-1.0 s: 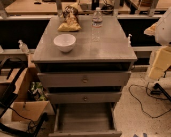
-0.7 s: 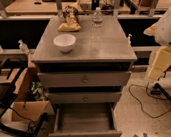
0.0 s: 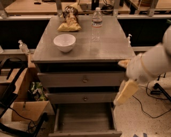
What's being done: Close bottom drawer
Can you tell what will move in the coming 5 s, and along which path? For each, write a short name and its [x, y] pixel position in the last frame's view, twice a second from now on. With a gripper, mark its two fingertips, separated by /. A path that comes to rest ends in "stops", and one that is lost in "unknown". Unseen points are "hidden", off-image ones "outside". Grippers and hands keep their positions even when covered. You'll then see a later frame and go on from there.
white robot gripper with yellow fingers: [118, 63]/[115, 104] [103, 83]/[98, 118] [98, 85]/[92, 120] [97, 87]/[89, 121] [100, 99]/[92, 130] [105, 110]/[97, 136] [105, 113]/[97, 136] [104, 118]/[96, 136] [106, 128]/[99, 136] outside outside

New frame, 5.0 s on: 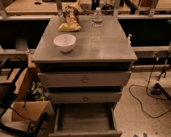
gray wooden drawer with knob: [85, 121] [85, 121] [85, 119] [85, 115] [85, 113] [85, 111] [85, 109] stops
white robot gripper with yellow fingers: outside outside [102, 134]/[102, 136] [102, 127]/[102, 129] [101, 123]/[101, 124] [100, 119]/[101, 121] [100, 117]/[101, 119] [100, 117]/[101, 119] [101, 120]/[102, 122] [102, 121]/[103, 123] [101, 117]/[101, 119]

